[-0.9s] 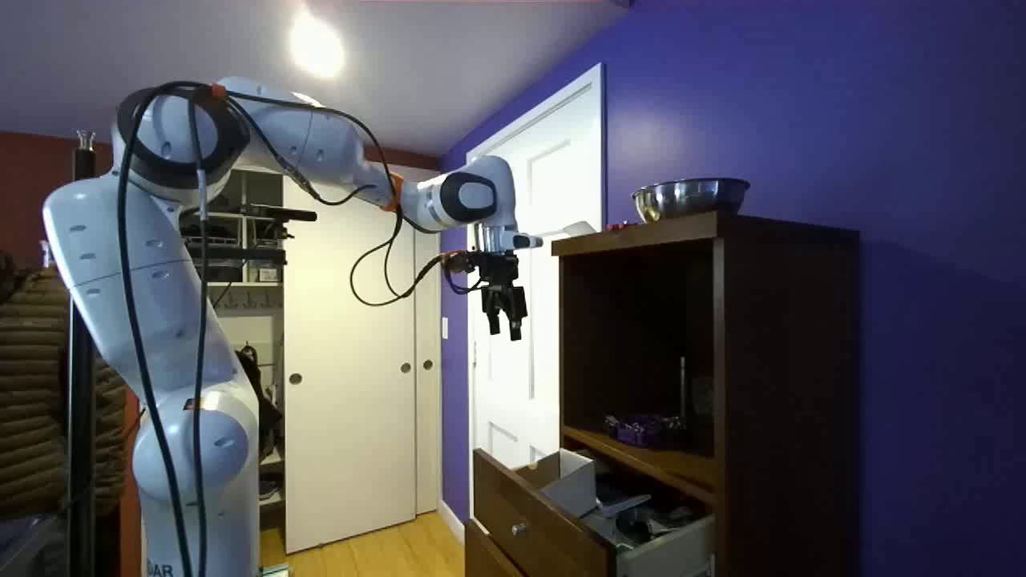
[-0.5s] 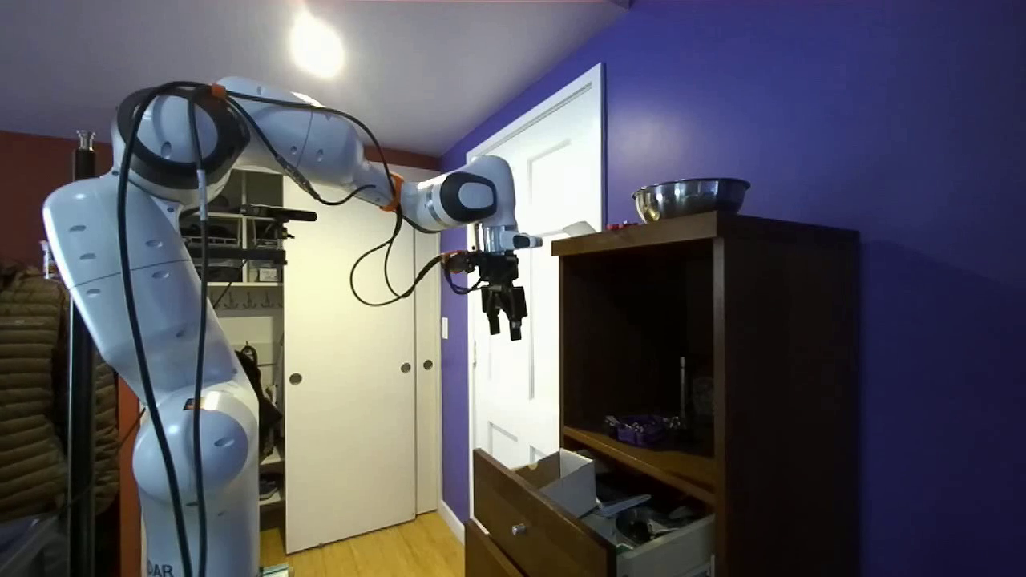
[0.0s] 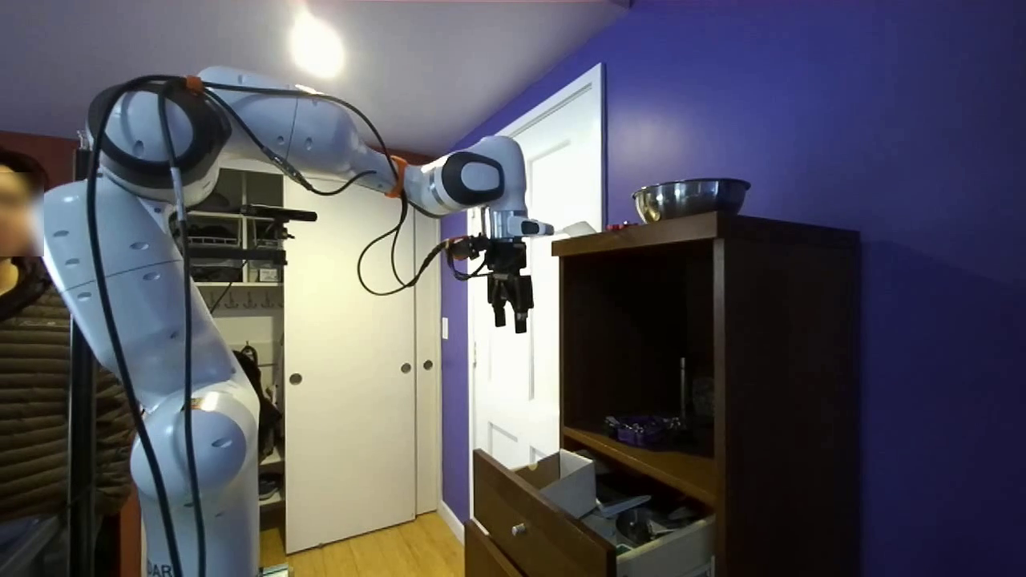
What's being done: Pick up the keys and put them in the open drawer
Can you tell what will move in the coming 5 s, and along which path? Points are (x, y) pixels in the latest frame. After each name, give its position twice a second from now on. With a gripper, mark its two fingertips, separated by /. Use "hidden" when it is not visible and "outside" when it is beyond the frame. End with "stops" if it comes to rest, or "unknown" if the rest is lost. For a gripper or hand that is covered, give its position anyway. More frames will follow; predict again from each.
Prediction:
gripper: (522, 333)/(503, 328) (517, 249)/(501, 245) (551, 194)/(532, 197) (615, 183)/(591, 197) (620, 191)/(592, 208) (633, 219)/(601, 231) (632, 223)/(616, 229) (643, 217)/(620, 226) (644, 218)/(624, 225) (644, 226)/(637, 229) (646, 208)/(638, 212)

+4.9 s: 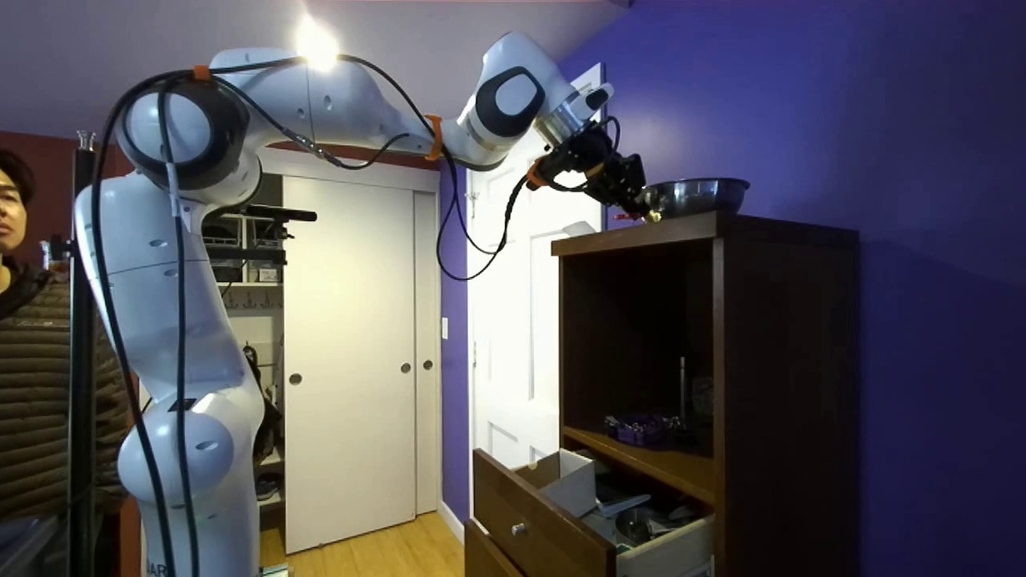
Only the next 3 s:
keys with red tag: (643, 216) (602, 205) (559, 297) (544, 363) (544, 402) (549, 433) hidden
gripper: (648, 213)/(640, 217) (614, 186)/(606, 191) (569, 281)/(562, 283) (553, 373)/(547, 371) (555, 394)/(550, 391) (555, 430)/(549, 426) (560, 446)/(550, 437)

